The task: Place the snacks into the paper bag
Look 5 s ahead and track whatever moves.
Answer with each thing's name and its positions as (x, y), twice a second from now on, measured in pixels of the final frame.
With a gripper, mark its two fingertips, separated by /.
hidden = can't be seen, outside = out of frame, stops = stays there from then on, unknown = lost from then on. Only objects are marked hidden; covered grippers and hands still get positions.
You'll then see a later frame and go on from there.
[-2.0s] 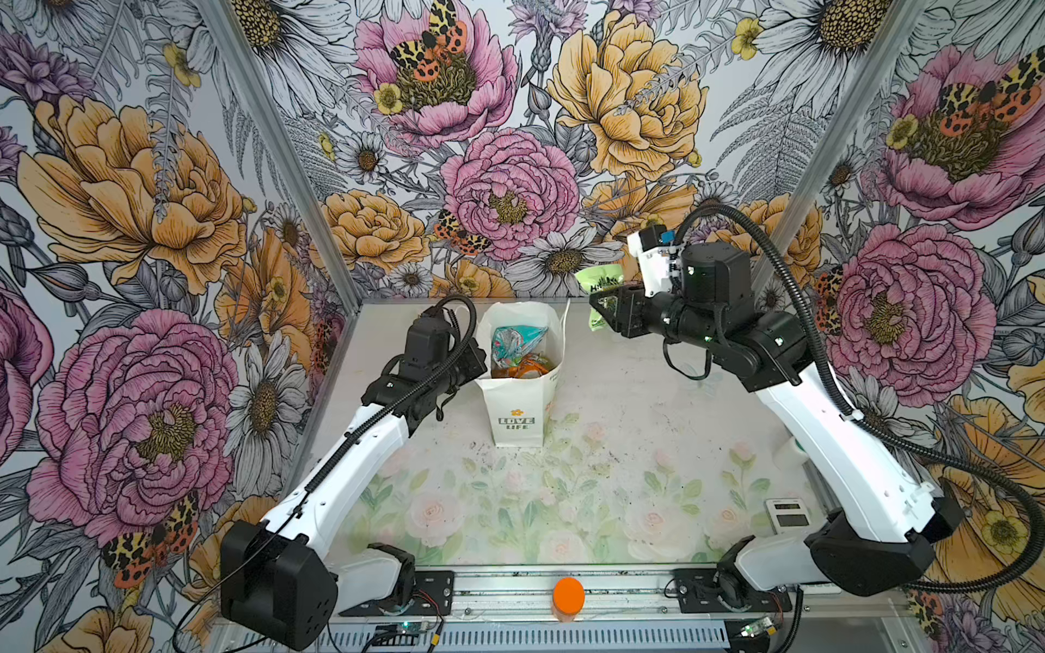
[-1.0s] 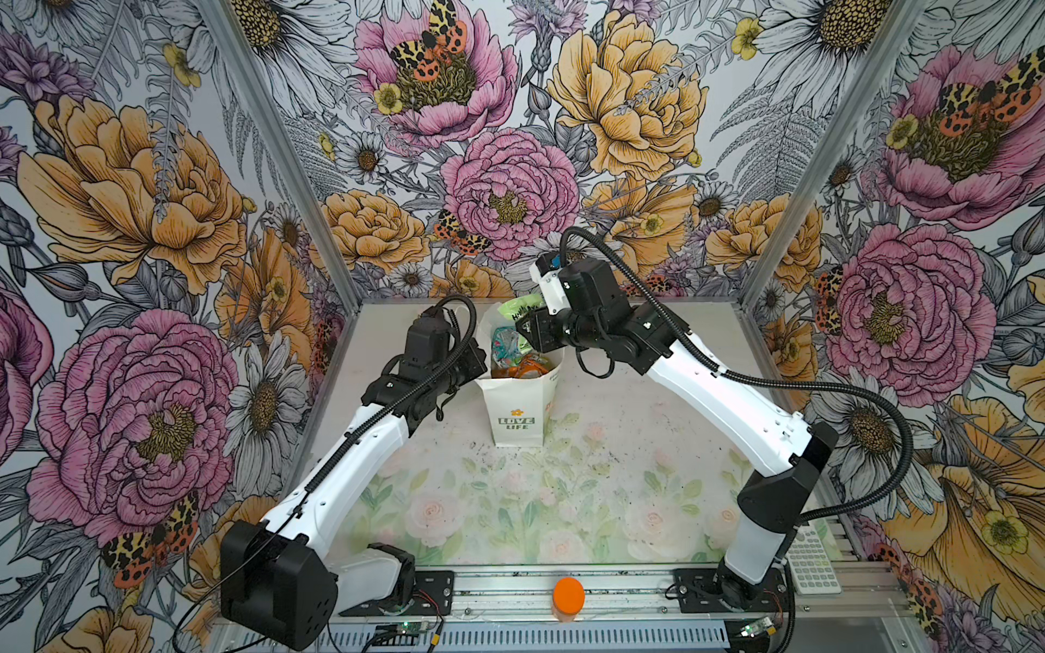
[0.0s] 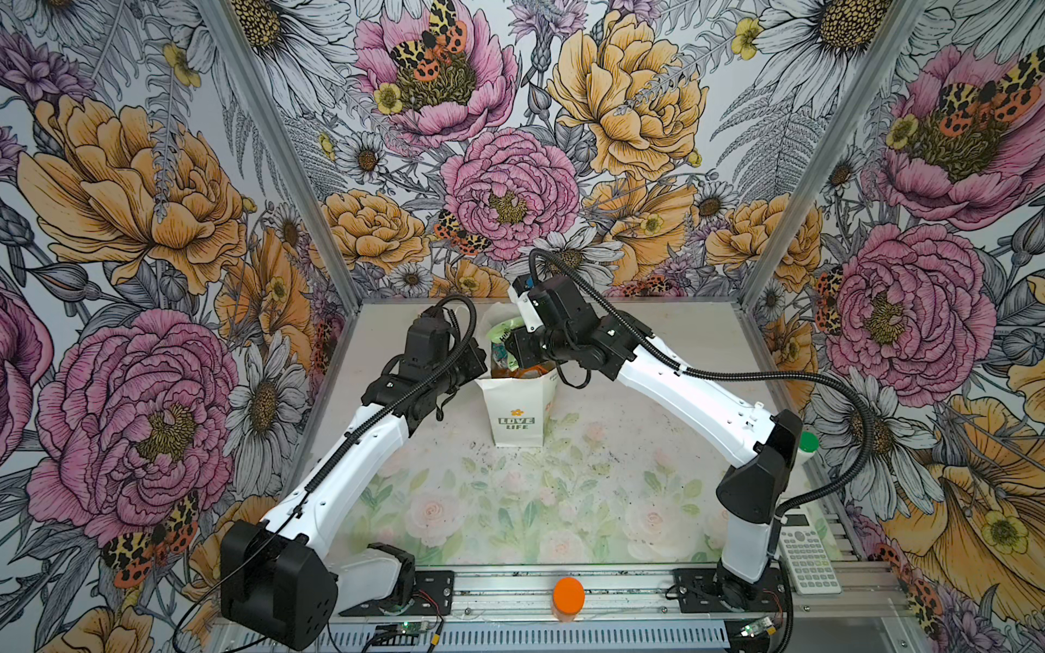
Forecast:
green snack packet: (506, 340) (506, 344) (506, 348) (505, 352) (502, 357) (501, 362) hidden hidden hidden hidden hidden
robot's right gripper: (507, 345)/(518, 341) (510, 348)/(521, 344) (511, 357)/(522, 353) (510, 361)/(522, 355) (506, 367)/(519, 361) (505, 375)/(518, 367) (504, 379)/(522, 368) (504, 372)/(525, 358) (504, 370)/(526, 356) (506, 369)/(527, 355) (506, 363)/(529, 348)

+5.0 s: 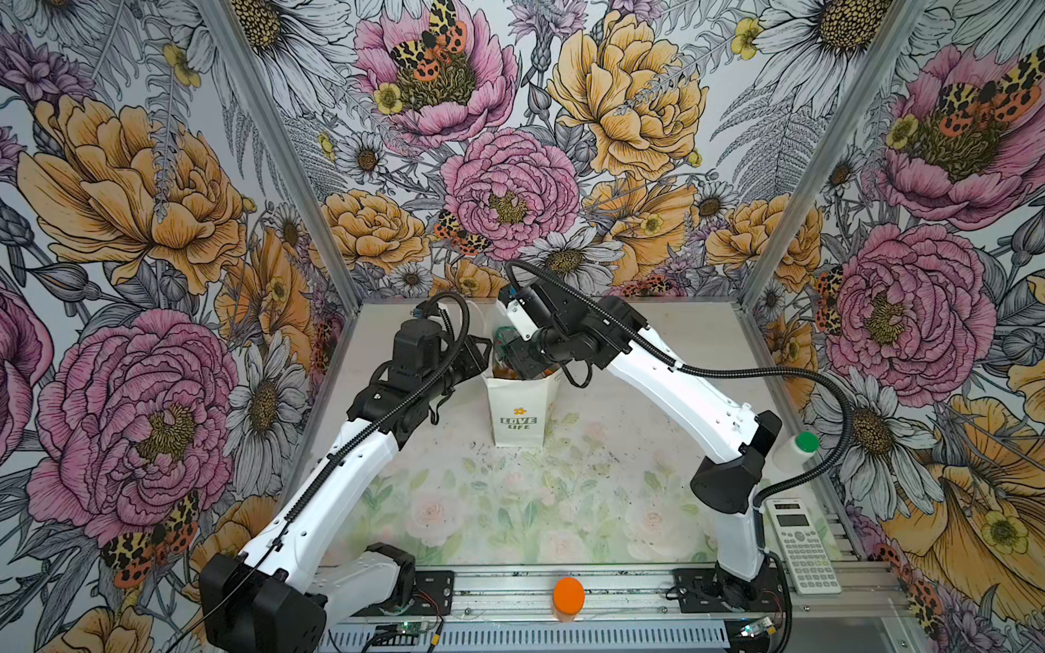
robot's left gripper: (478, 350)/(491, 344) (476, 346)/(497, 339) (470, 346)/(505, 336) (432, 335)/(472, 329) (415, 343)/(458, 339) (404, 345)/(449, 345) (402, 355)/(445, 355) (401, 365)/(442, 365) (402, 380)/(442, 378) stops
robot's right gripper: (507, 361)/(530, 347) (525, 339)/(551, 323) (576, 321)/(609, 303) (673, 310)/(716, 304) (700, 335)/(744, 336) (695, 375)/(738, 379) (694, 378)/(735, 383) stops

